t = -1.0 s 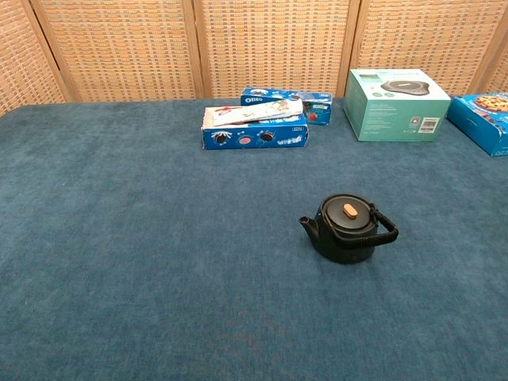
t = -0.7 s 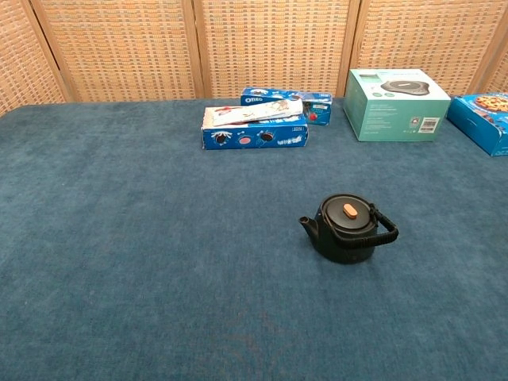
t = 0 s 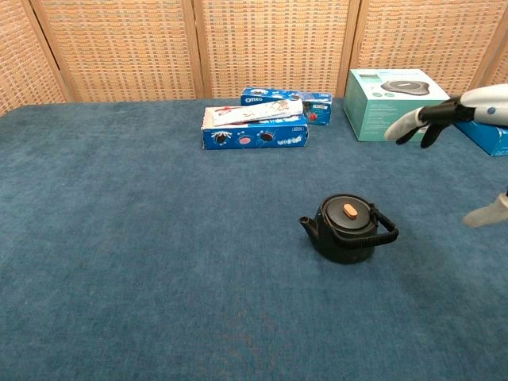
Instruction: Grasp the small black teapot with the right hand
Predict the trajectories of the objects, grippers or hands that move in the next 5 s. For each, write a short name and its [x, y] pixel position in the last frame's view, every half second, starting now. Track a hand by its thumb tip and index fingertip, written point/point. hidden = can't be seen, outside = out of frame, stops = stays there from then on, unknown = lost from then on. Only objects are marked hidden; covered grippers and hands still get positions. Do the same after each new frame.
small black teapot: [348, 229] [348, 229] [348, 229] [348, 229] [345, 230] [345, 238] [344, 243] [349, 246] [354, 239] [356, 233] [357, 226]
right robot hand: [464, 221]/[387, 137] [416, 274]/[354, 212] [409, 286]/[351, 230] [402, 300]/[348, 244] [394, 313]/[343, 268] [377, 293]/[371, 251] [359, 278]/[376, 231] [336, 259]/[374, 210] [312, 227]/[378, 191] [311, 203]/[378, 183] [326, 185]/[377, 178]

